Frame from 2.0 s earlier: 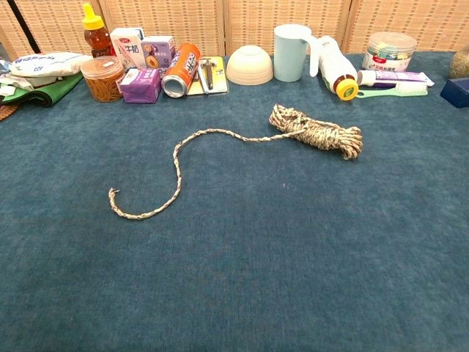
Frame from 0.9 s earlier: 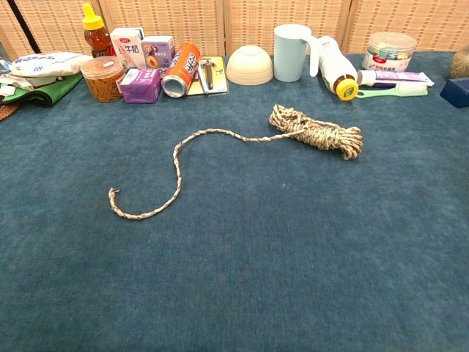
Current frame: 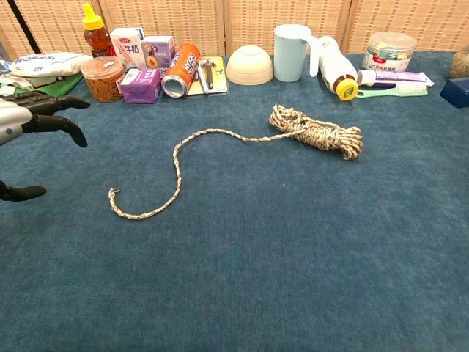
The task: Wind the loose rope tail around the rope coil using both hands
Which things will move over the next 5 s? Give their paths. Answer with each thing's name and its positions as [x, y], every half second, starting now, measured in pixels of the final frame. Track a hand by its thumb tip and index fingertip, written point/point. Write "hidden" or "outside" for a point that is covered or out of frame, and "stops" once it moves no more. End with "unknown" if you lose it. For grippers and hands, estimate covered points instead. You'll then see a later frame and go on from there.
beige rope coil with tail: [293, 136] [293, 136] [293, 136] [293, 136] [293, 136] [293, 136] [293, 136] [293, 135] [291, 133] [286, 128] [285, 126]
left robot hand: [45, 191]/[84, 145] [93, 202]/[124, 175] [101, 215]/[124, 196] [107, 214]/[121, 204] [112, 214]/[125, 206] [115, 210]/[122, 208] [111, 206]/[118, 205] [98, 180]/[105, 179] [78, 125]/[85, 126] [19, 33]/[28, 34] [2, 8]/[7, 9]
right robot hand: outside outside outside outside outside outside outside outside outside [384, 153]/[339, 68] [339, 158]/[313, 90]

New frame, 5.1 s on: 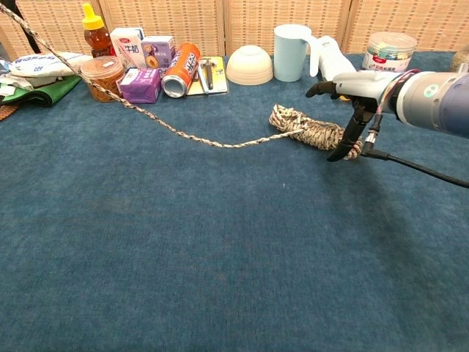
beige rope coil with tail: [285, 126] [285, 126] [285, 126] [273, 119] [256, 130] [249, 149] [236, 166] [218, 190] [202, 185] [176, 136] [190, 57]
left robot hand: [0, 5]/[4, 6] [0, 6]/[0, 7] [0, 7]/[0, 8] [0, 0]/[0, 0] outside outside outside outside outside outside [152, 36]/[160, 36]
right robot hand: [329, 159]/[307, 95] [327, 159]/[312, 106] [326, 161]/[317, 122] [314, 131]/[309, 107] [289, 147]/[282, 122] [280, 169]/[270, 143] [264, 187]/[252, 159] [245, 211]/[230, 179] [230, 210]/[216, 173] [205, 169]/[199, 124] [206, 83]/[215, 47]

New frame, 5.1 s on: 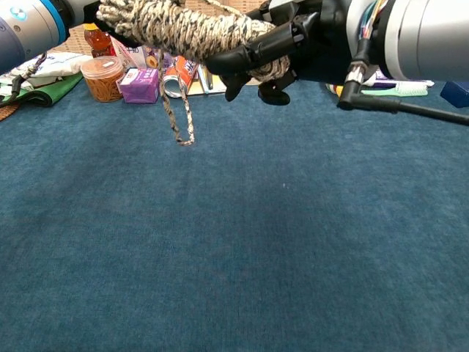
beige rope coil with tail: [194, 40] [231, 18] [242, 35] [248, 54] [239, 95] [233, 114] [220, 144] [203, 150] [195, 105] [207, 62] [232, 47]
left robot hand: [152, 36]/[160, 36] [155, 59]/[162, 58] [162, 53]/[170, 53] [170, 37]/[178, 38] [204, 0]/[215, 0] outside outside outside [153, 8]/[159, 9] [138, 27]/[144, 27] [120, 56]/[126, 56]
right robot hand: [207, 65]/[220, 31] [226, 27]/[238, 7] [247, 48]/[259, 23] [256, 71]/[267, 45] [245, 115]/[253, 88] [238, 136]/[245, 109] [229, 168]/[230, 136] [216, 174]/[215, 138] [207, 130]/[215, 95] [219, 86]/[233, 56] [240, 67]/[255, 41]

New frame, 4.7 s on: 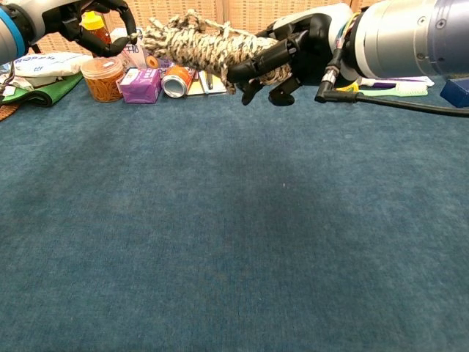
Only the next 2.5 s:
beige rope coil with tail: [217, 51] [238, 47] [241, 57] [235, 71] [229, 86] [224, 98]
left robot hand: [128, 40]/[133, 39] [120, 66]/[126, 67] [137, 83]/[144, 84] [158, 68]/[164, 69] [178, 53]/[185, 55] [194, 41]/[201, 43]
right robot hand: [228, 74]/[243, 45] [245, 67]/[260, 40] [247, 77]/[262, 50] [241, 93]/[254, 65] [234, 109]/[246, 81] [229, 122]/[240, 93]

